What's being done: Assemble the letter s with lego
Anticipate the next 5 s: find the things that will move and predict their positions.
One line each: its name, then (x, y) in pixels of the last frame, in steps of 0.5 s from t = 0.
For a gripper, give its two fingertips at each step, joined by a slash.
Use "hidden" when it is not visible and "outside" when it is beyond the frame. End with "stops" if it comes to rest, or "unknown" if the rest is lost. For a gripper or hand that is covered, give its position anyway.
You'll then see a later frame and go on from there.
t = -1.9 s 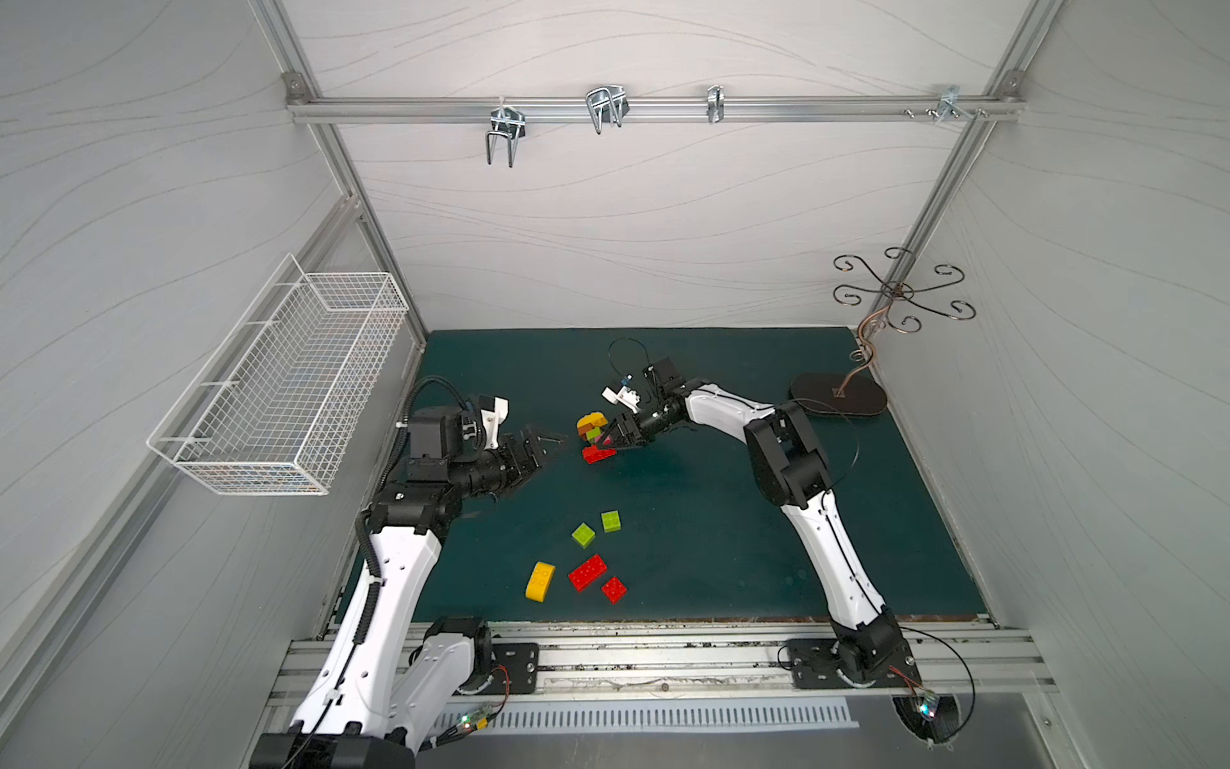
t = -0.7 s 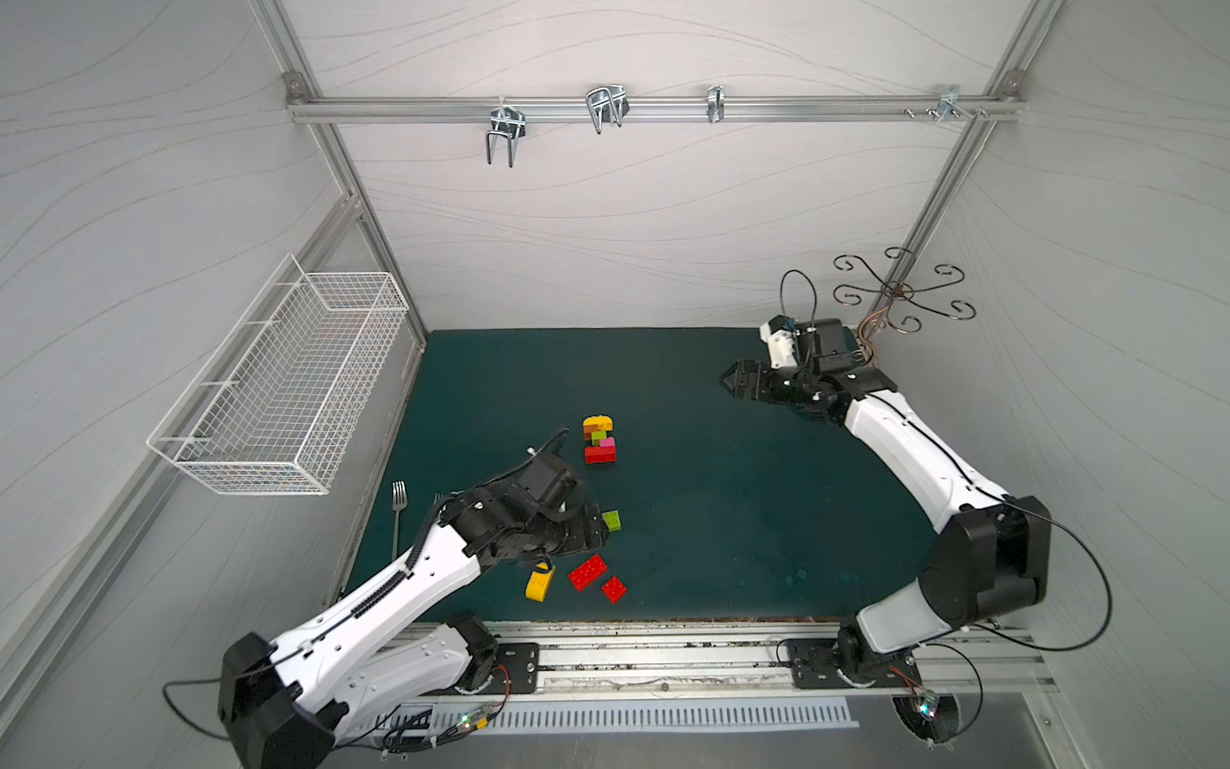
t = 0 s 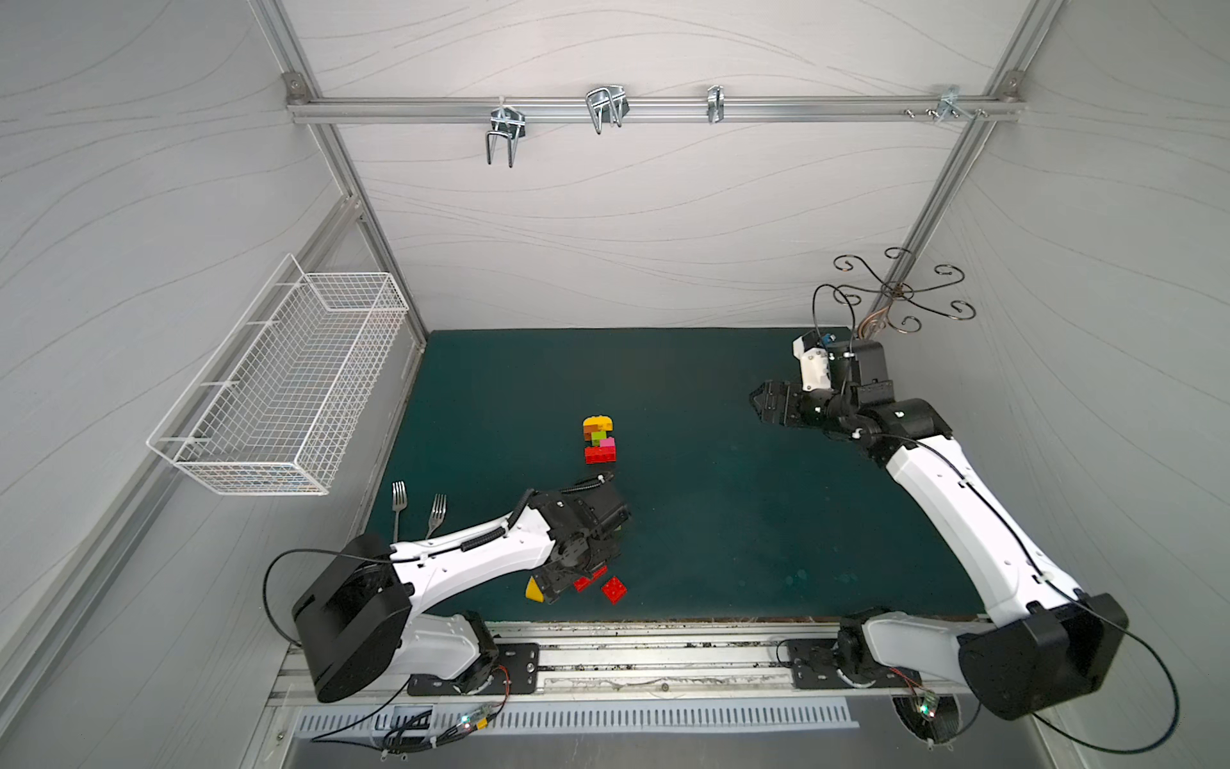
long red lego brick: (586, 571) (586, 571) (586, 575) (659, 519) (669, 510) stops
left gripper: (592, 583)/(569, 565) (594, 581)/(577, 567) (594, 583)/(578, 567) (660, 525)/(658, 509) (670, 515)/(670, 500) (669, 509)/(669, 490) (659, 471)/(659, 452) (527, 492)/(519, 473) (507, 505)/(497, 484) stops
right gripper: (755, 408)/(751, 394) (755, 408)/(751, 394) (765, 415)/(761, 400) (777, 412)/(773, 398) (778, 411)/(775, 398) (778, 415)/(775, 402) (778, 417)/(775, 404) (700, 479)/(698, 461) (629, 520)/(624, 501) (613, 527)/(609, 511) (615, 525)/(611, 511)

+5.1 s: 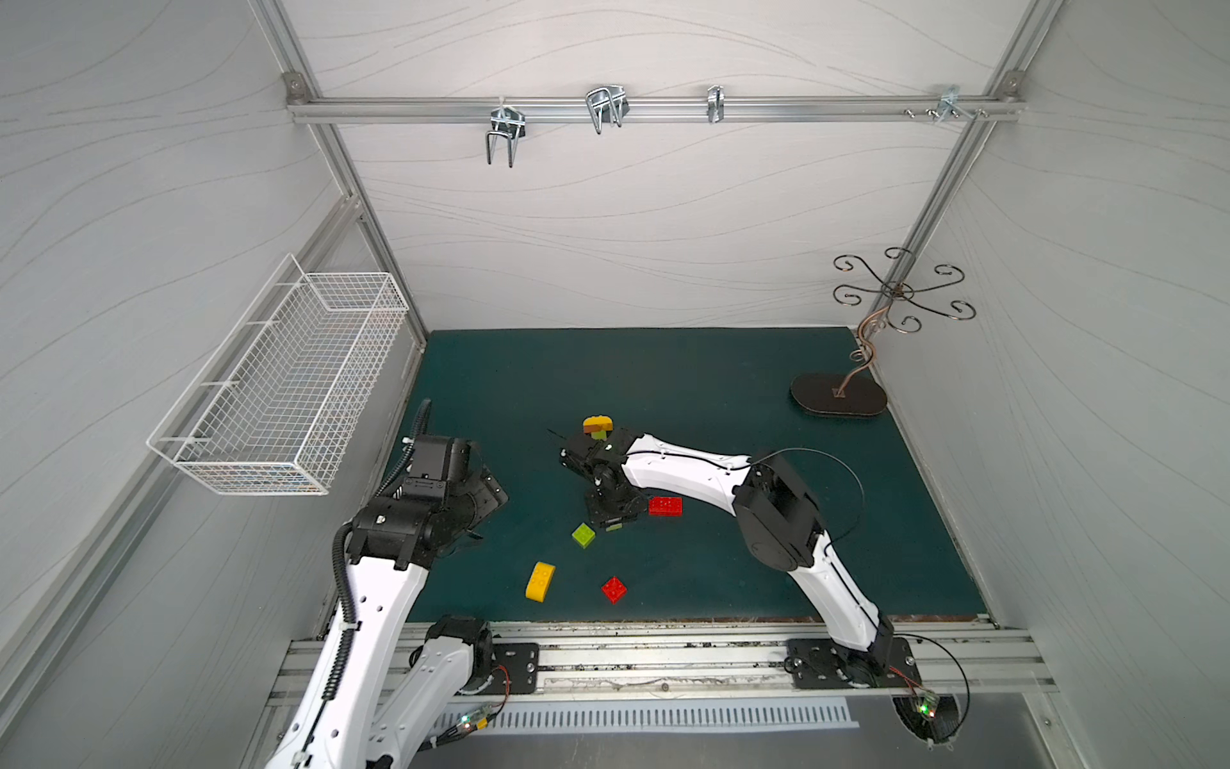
small green lego brick: (613, 519) hidden (675, 496) stops
left gripper: (500, 508)/(488, 486) (504, 509)/(492, 488) (511, 511)/(500, 490) (511, 511)/(500, 490) (511, 511)/(500, 490) (511, 511)/(500, 490) (511, 511)/(500, 490) (512, 511)/(500, 489) (539, 523)/(527, 504) (582, 543)/(568, 527) (590, 540)/(577, 527)
right gripper: (615, 525)/(611, 511) (676, 481)/(676, 467) (676, 500)/(676, 486) (676, 504)/(676, 490) (676, 504)/(676, 491) (676, 506)/(676, 492) (676, 508)/(676, 494) (677, 504)/(677, 489) (708, 489)/(709, 472) (758, 481)/(762, 464) (775, 492)/(778, 475)

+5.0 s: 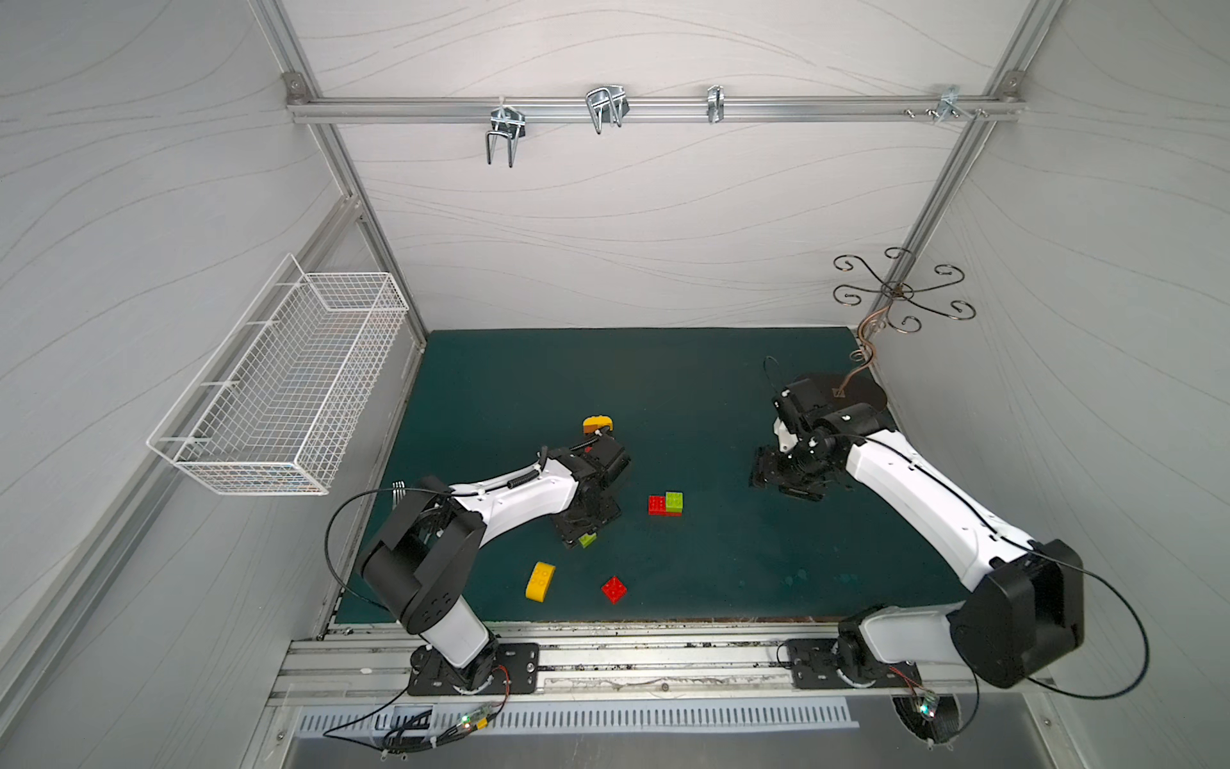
small green lego brick: (584, 534) hidden hidden (669, 536) (669, 536) hidden hidden hidden (669, 536) stops
small red lego brick: (613, 588) (613, 588) (613, 588) (613, 588) (613, 588) (613, 588) hidden (613, 588) hidden hidden (668, 531)
left gripper: (590, 540)/(577, 527) (620, 531)/(610, 517) (650, 521)/(644, 508) (671, 540)/(669, 527) (673, 531)/(671, 513) (507, 488)/(496, 469) (494, 511)/(482, 490) (494, 511)/(482, 490) (497, 511)/(485, 490) (502, 513)/(491, 492) (510, 515)/(498, 494)
right gripper: (775, 492)/(778, 475) (775, 493)/(778, 476) (775, 494)/(778, 477) (778, 492)/(782, 475) (782, 492)/(786, 475) (661, 567)/(652, 550) (617, 600)/(605, 583) (617, 596)/(605, 583) (625, 585)/(616, 571) (648, 559)/(642, 545) (670, 535)/(667, 521)

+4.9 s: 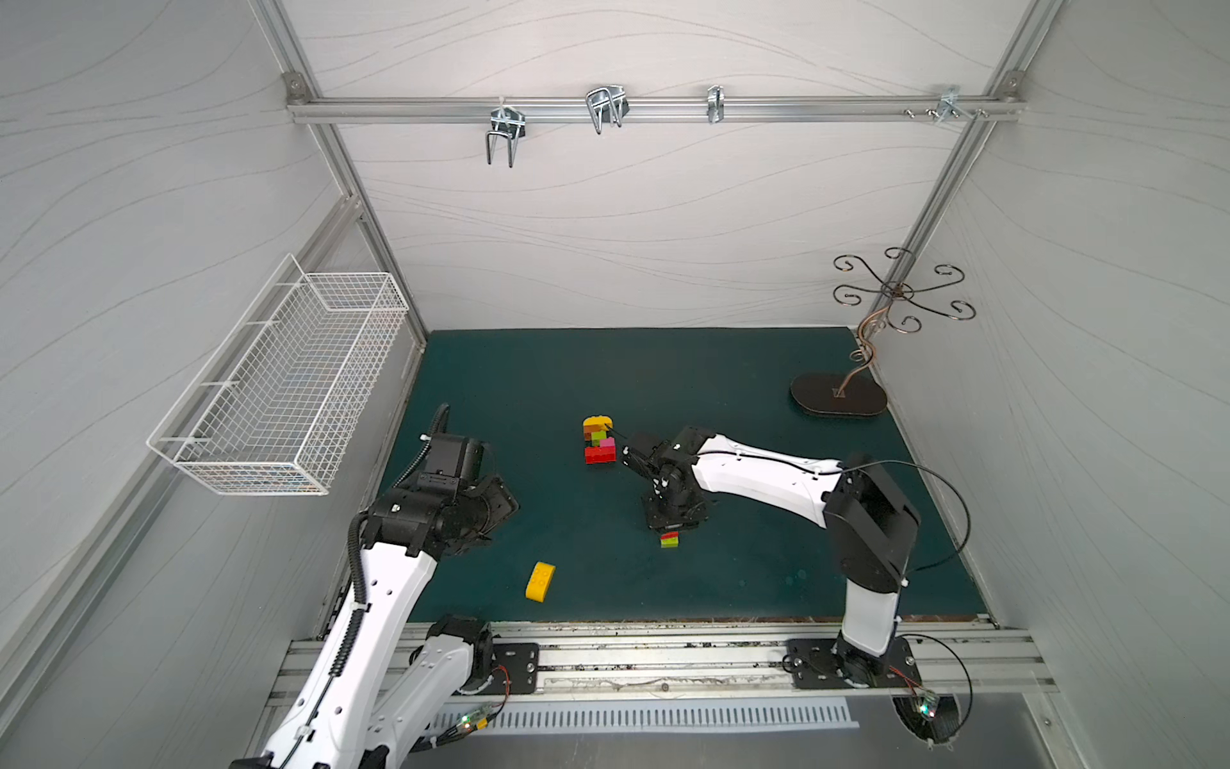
right gripper: (671, 534)/(667, 521) (669, 536)/(665, 523) (667, 536)/(663, 523) (665, 536)/(661, 523) (665, 538)/(661, 525) (665, 542)/(661, 529) (665, 542)/(661, 529) (666, 541)/(663, 526) (665, 526)/(656, 511) (688, 544)/(684, 524) (686, 556)/(683, 533)

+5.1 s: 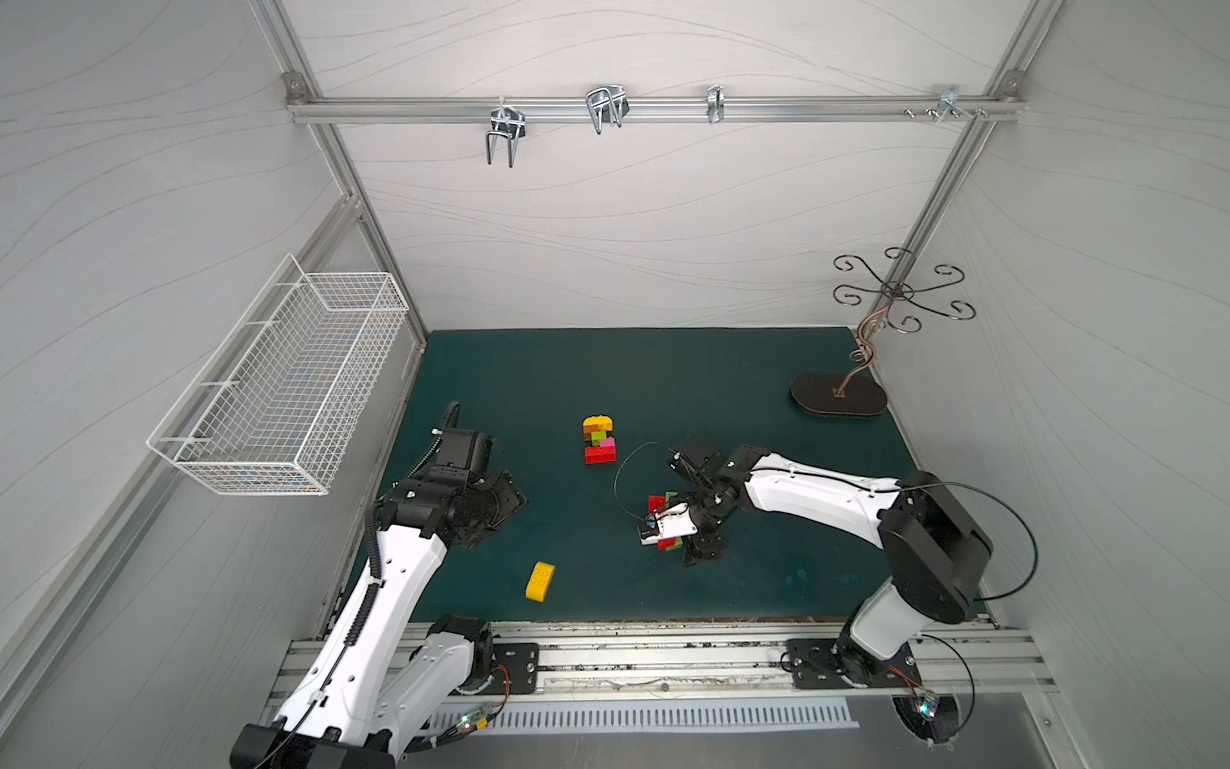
small red lego brick: (665, 538) (665, 538) (665, 536) (658, 492) (657, 478) (660, 483) stops
right gripper: (684, 558)/(680, 534) (678, 550)/(675, 531) (675, 544)/(671, 527) (669, 500)/(667, 483) (668, 486)/(667, 469) (671, 492)/(669, 475) stops

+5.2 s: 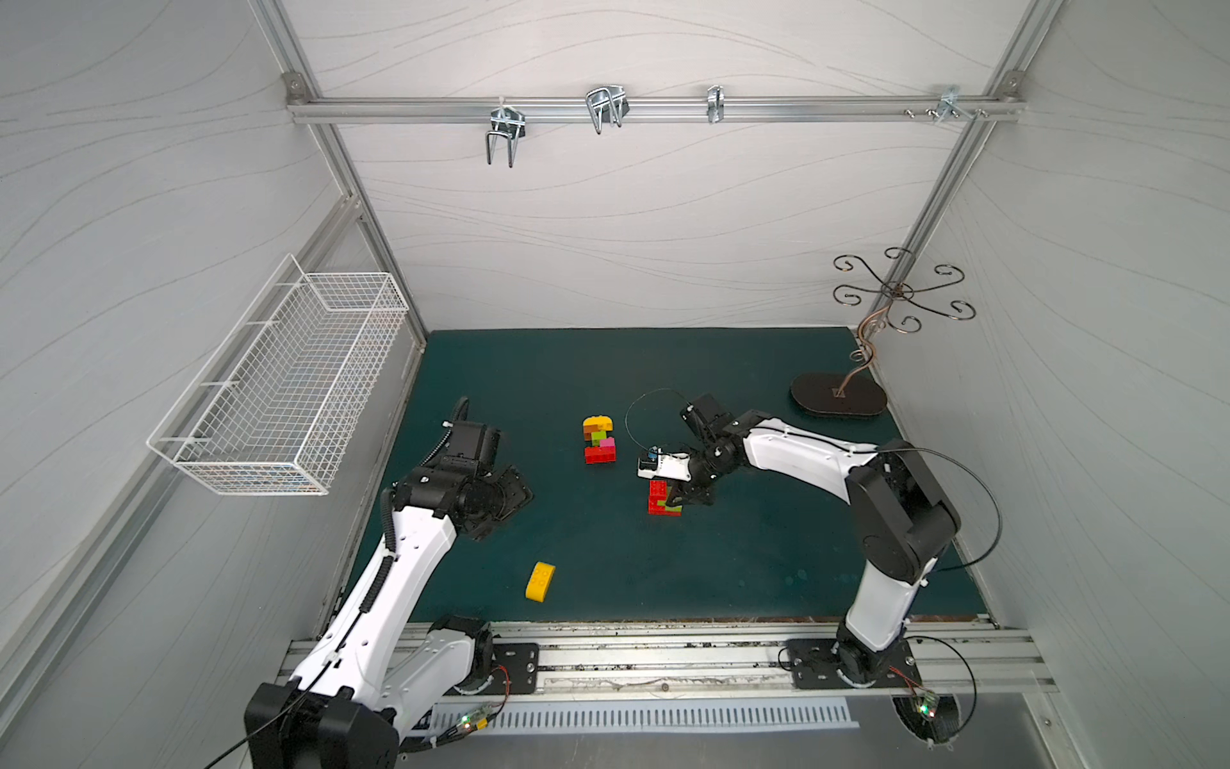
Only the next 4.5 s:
long yellow lego brick: (540, 581) (540, 581) (540, 581) (540, 581) (540, 581) (540, 581) (540, 581) (550, 581) (587, 575) (632, 569)
left gripper: (525, 504)/(513, 483) (525, 504)/(513, 483) (522, 503)/(510, 482) (507, 502)/(495, 482) (491, 501)/(480, 481) (474, 504)/(463, 484) (473, 508)/(461, 487) (480, 511)/(468, 490) (518, 515)/(508, 497) (570, 521)/(560, 505)
right gripper: (667, 500)/(667, 483) (667, 501)/(667, 483) (663, 505)/(662, 486) (642, 523)/(635, 505) (621, 541)/(609, 523) (590, 568)/(571, 553) (564, 581)/(544, 568) (563, 583)/(543, 571) (603, 576)/(584, 564) (648, 573)/(630, 559)

